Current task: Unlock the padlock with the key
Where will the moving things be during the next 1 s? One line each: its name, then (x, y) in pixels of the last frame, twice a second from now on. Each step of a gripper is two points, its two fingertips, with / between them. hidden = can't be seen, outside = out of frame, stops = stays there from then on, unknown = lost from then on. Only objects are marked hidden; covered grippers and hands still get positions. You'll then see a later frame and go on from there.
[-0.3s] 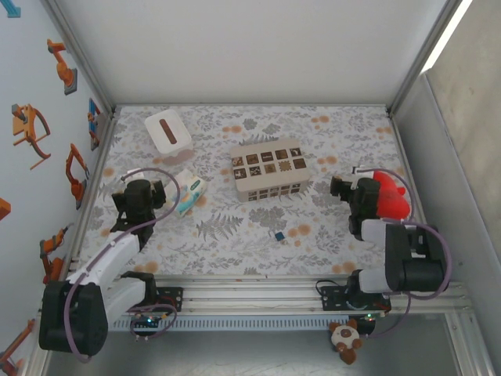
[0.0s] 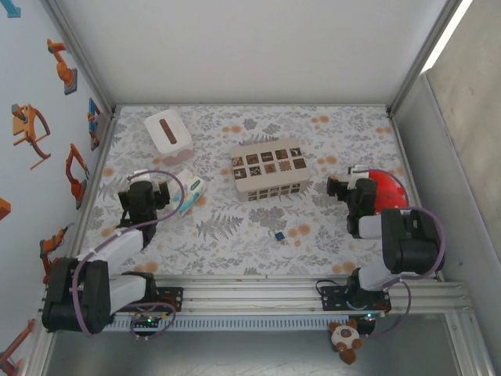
robot's left gripper: (130, 189)/(158, 185) (137, 177)/(164, 176) (138, 174)/(164, 172)

